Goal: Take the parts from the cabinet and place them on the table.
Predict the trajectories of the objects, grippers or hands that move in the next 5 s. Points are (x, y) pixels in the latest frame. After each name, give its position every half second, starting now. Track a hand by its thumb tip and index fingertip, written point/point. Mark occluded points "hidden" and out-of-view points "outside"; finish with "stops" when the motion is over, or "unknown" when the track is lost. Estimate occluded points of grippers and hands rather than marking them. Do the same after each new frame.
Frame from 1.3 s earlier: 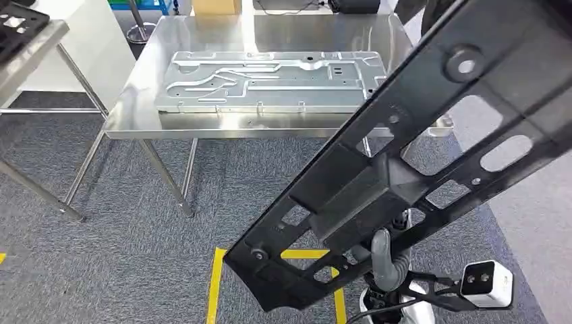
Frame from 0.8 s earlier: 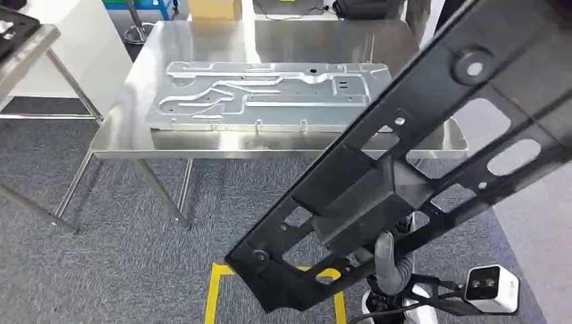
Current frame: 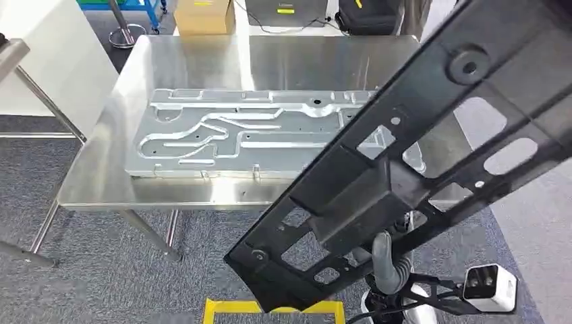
black plastic license plate holder: (403, 170) (408, 170) (413, 170) (359, 156) (305, 143) (285, 137) (317, 146) (340, 154) (350, 162) (359, 171) (359, 169)
right robot hand: (382, 235)/(399, 216) (387, 234)/(406, 216) (391, 233)/(412, 216) (367, 215)/(376, 196) (343, 197)/(340, 176) (333, 184)/(323, 161) (345, 178)/(336, 155) (356, 175)/(348, 150) (367, 177)/(359, 148) (378, 179)/(370, 145) (376, 179)/(371, 148)

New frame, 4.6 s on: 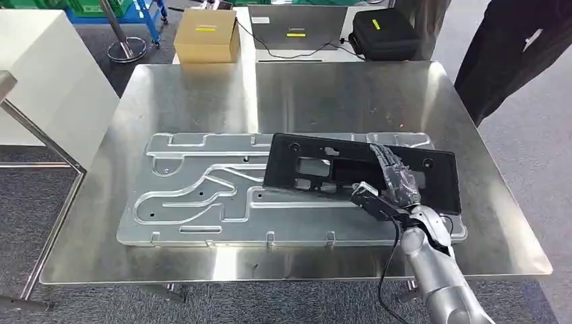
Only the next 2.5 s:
black plastic license plate holder: (361, 173) (359, 168) (357, 163) (355, 158) (331, 134) (336, 113)
right robot hand: (380, 180)/(372, 145) (374, 178)/(370, 149) (369, 177)/(369, 153) (364, 175)/(367, 157) (360, 207)/(362, 191) (366, 230)/(362, 211)

